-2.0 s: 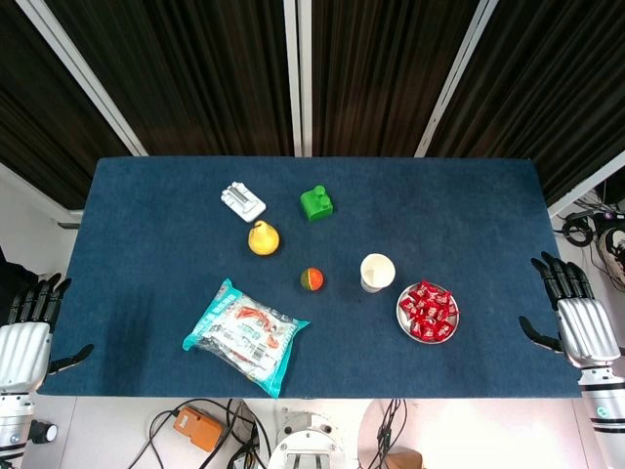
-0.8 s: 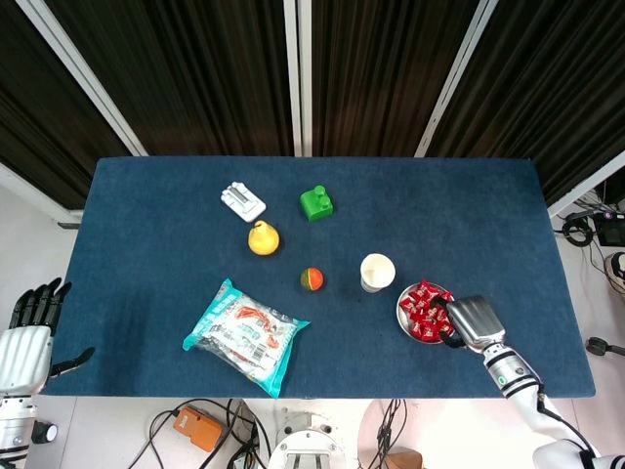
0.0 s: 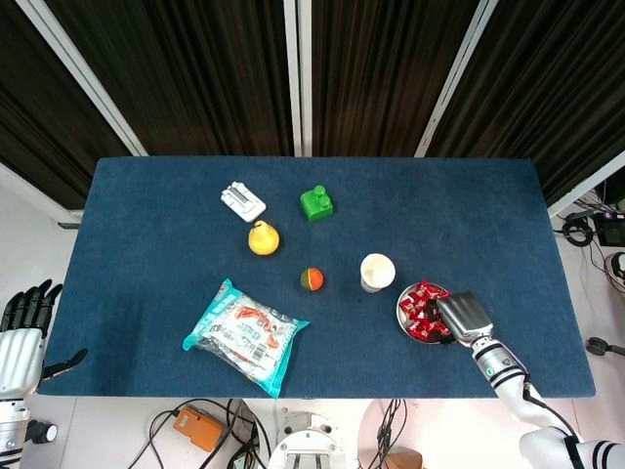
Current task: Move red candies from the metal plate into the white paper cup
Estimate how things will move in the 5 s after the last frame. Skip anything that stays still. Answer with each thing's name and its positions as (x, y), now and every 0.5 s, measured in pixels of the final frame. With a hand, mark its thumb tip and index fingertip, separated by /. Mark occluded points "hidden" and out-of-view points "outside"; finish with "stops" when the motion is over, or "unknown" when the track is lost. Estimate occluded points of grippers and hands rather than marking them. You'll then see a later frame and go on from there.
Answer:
red wrapped candy: (436, 325) (432, 292) (381, 271) (375, 274) stops
red wrapped candy: (426, 304) (426, 304) (426, 304) (426, 304) (426, 304) (426, 304) (424, 304) (417, 287) (386, 276) (372, 275) (371, 276)
right robot hand: (433, 332)/(431, 319) (427, 297)/(429, 285) (380, 277)/(379, 265) (390, 273)/(382, 246) (427, 308)/(416, 277) (427, 318)/(417, 291) (421, 311)/(418, 297) (415, 292)/(414, 281) (391, 276)/(383, 259) (399, 277)/(388, 257) (413, 300)/(408, 288)

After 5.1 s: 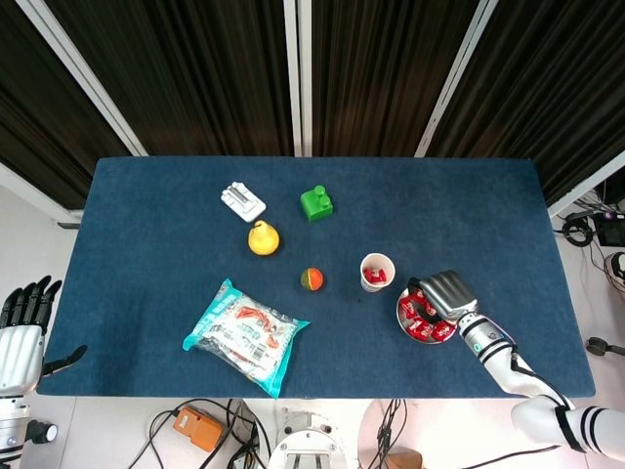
red wrapped candy: (408, 308) (407, 308) (407, 304) (407, 296) (387, 272) (375, 277) stops
red wrapped candy: (417, 295) (417, 295) (417, 295) (417, 295) (417, 295) (417, 295) (417, 295) (416, 295) (414, 295) (409, 298) (406, 302)
right robot hand: (414, 304)/(410, 293) (412, 312)/(404, 297) (411, 309)/(404, 294) (409, 303)/(406, 287) (391, 276)/(387, 259) (401, 283)/(393, 261) (436, 297)/(432, 278) (437, 302)/(433, 285) (430, 303)/(426, 285) (424, 301)/(422, 285) (419, 290)/(418, 278)

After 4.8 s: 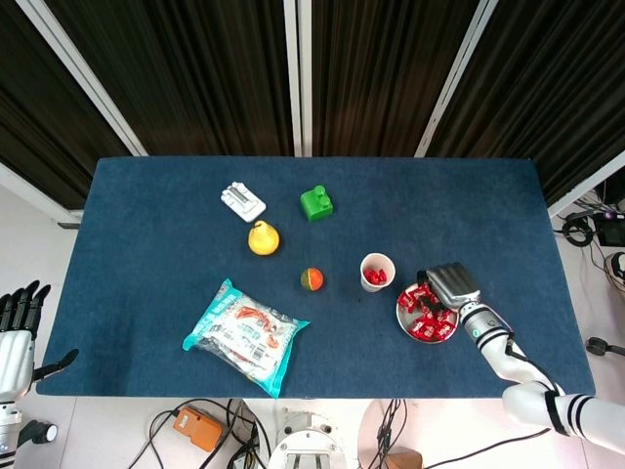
red wrapped candy: (422, 291) (413, 272) (383, 267) (374, 276) stops
red wrapped candy: (406, 302) (406, 302) (406, 302) (406, 302) (406, 302) (407, 302) (408, 302) (410, 294) (390, 267) (377, 269) (374, 270)
right robot hand: (421, 297)/(420, 285) (414, 277)/(414, 265) (386, 271)/(383, 257) (393, 283)/(385, 261) (417, 308)/(410, 287) (412, 314)/(405, 294) (412, 312)/(409, 295) (408, 302)/(408, 287) (389, 274)/(387, 258) (385, 270)/(376, 248) (423, 302)/(414, 279)

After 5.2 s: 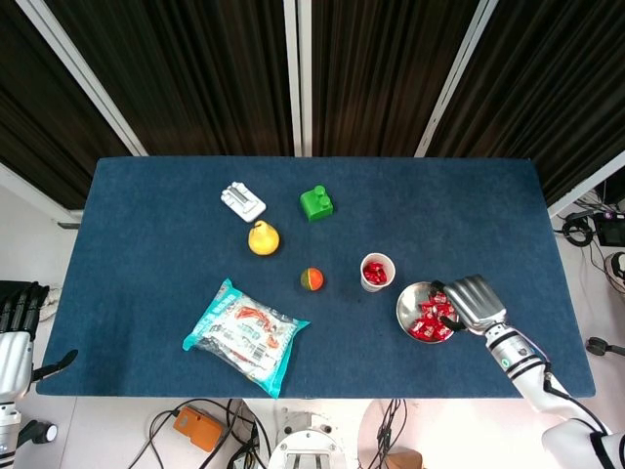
red wrapped candy: (441, 314) (441, 314) (438, 315) (414, 290) (388, 274) (373, 272) stops
red wrapped candy: (427, 311) (427, 311) (425, 308) (423, 306) (422, 306) (422, 306) (422, 306) (422, 306) (419, 300) (397, 279) (377, 267)
right robot hand: (440, 318)/(433, 294) (450, 323)/(437, 295) (440, 322)/(434, 303) (415, 296)/(412, 282) (392, 277)/(387, 263) (385, 274)/(375, 256) (418, 297)/(409, 281) (428, 312)/(420, 297) (422, 306)/(420, 294) (399, 285)/(400, 275) (384, 272)/(381, 260)

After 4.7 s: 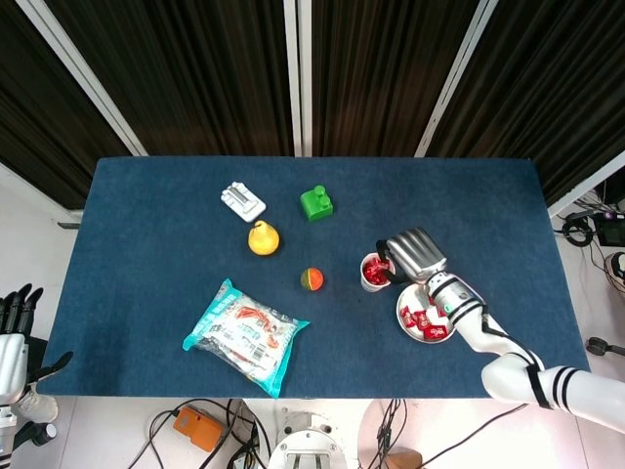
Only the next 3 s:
red wrapped candy: (422, 320) (422, 320) (422, 320) (422, 320) (423, 320) (415, 294) (383, 271)
right robot hand: (384, 271)/(384, 261) (385, 272)/(378, 258) (421, 308)/(411, 286) (431, 328)/(419, 305) (427, 330)/(420, 312) (414, 301)/(413, 287) (384, 280)/(378, 262)

